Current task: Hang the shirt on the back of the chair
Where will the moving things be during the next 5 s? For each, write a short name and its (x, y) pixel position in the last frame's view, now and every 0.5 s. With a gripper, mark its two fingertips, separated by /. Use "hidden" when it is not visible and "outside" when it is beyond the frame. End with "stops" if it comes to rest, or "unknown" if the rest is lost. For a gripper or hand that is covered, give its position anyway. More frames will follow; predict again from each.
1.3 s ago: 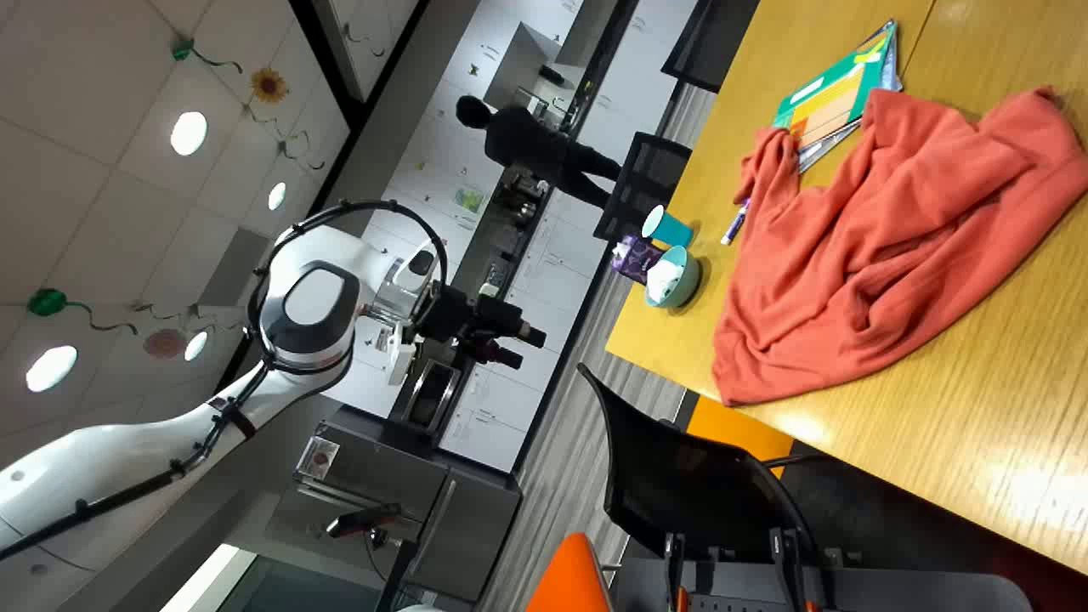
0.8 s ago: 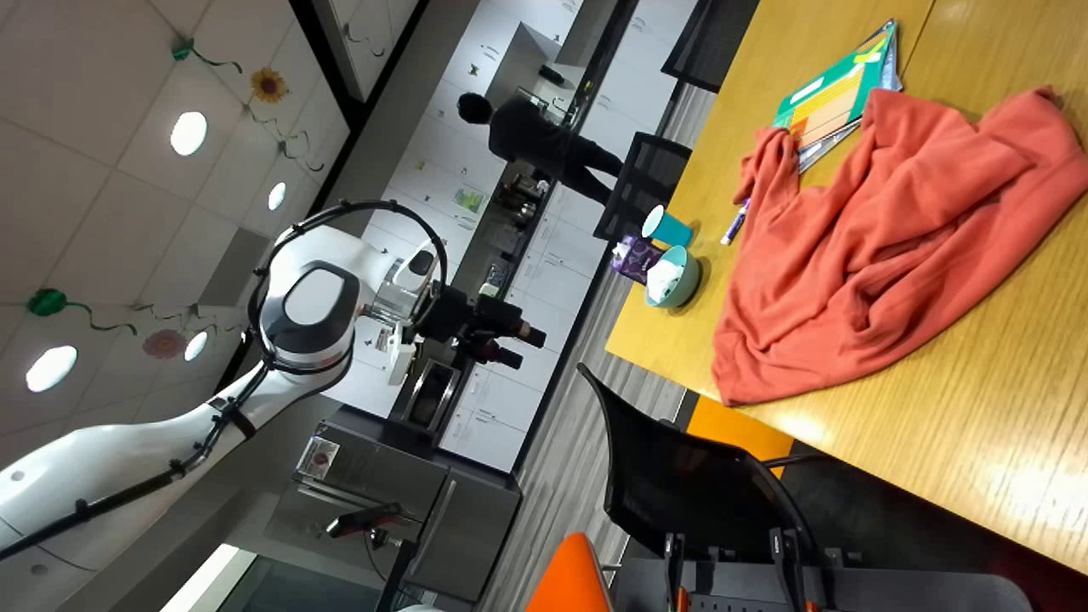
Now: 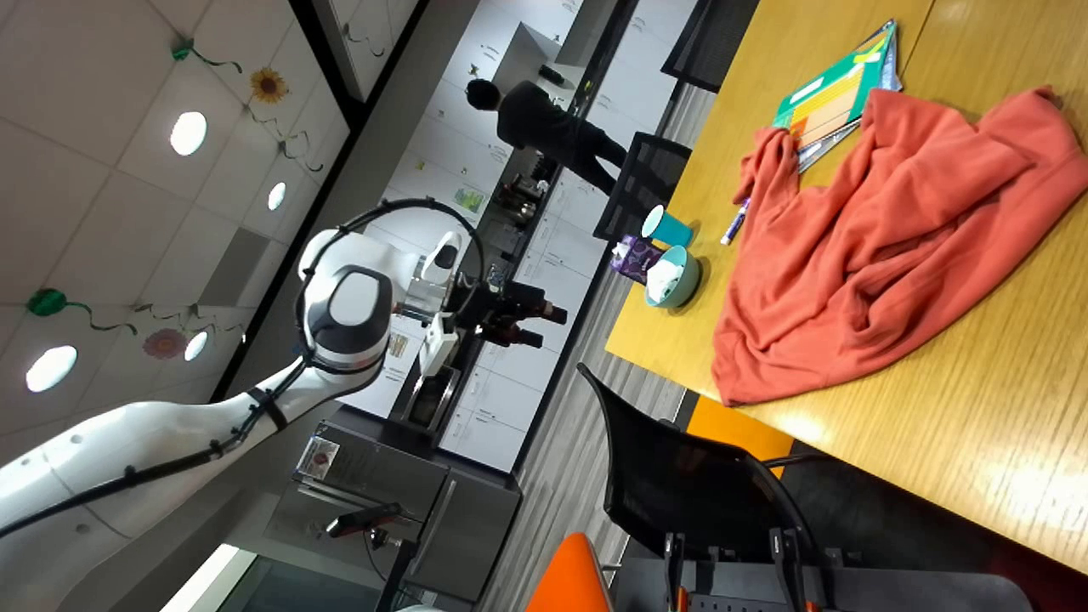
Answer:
coral red shirt: (884, 243) (884, 243) (884, 243) (884, 243) (884, 243) (884, 243) (884, 243) (884, 243) (872, 250) (822, 283) (749, 329)
gripper: (565, 317)/(542, 341) (630, 339)/(604, 364) (655, 345)/(628, 370) (669, 341)/(643, 366) (698, 335)/(673, 357) (720, 338)/(695, 359) (741, 343)/(718, 363) (737, 351)/(728, 359) (716, 350)/(712, 353) (647, 351)/(644, 355) (570, 351)/(567, 355)

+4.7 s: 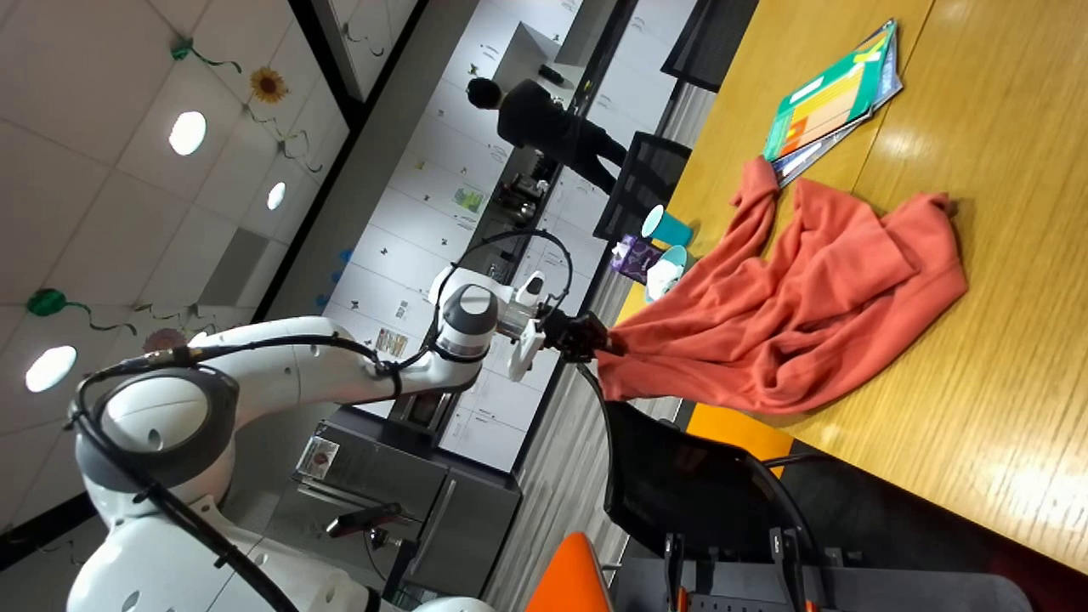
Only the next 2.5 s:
coral red shirt: (797, 299) (724, 344) (651, 379) (634, 396) (628, 402) (654, 400)
gripper: (621, 352)/(618, 357) (549, 351)/(546, 355) (493, 365)/(491, 370) (474, 416)/(472, 421) (465, 439)/(463, 445) (466, 441)/(456, 464)

